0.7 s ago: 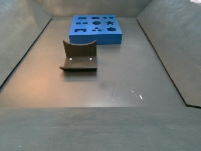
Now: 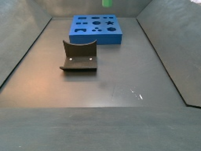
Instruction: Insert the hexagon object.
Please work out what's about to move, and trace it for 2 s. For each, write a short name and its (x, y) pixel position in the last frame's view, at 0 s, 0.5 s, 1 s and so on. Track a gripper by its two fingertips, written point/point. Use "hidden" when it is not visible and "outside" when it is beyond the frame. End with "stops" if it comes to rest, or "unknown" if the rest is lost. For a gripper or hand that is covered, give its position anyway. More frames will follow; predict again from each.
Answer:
green hexagonal peg: (107, 0) (112, 12) (113, 17) (112, 17) (114, 23)
robot gripper: outside (108, 11)/(119, 13) (108, 13)/(119, 16) (106, 14)/(118, 16) (108, 19)/(119, 21)

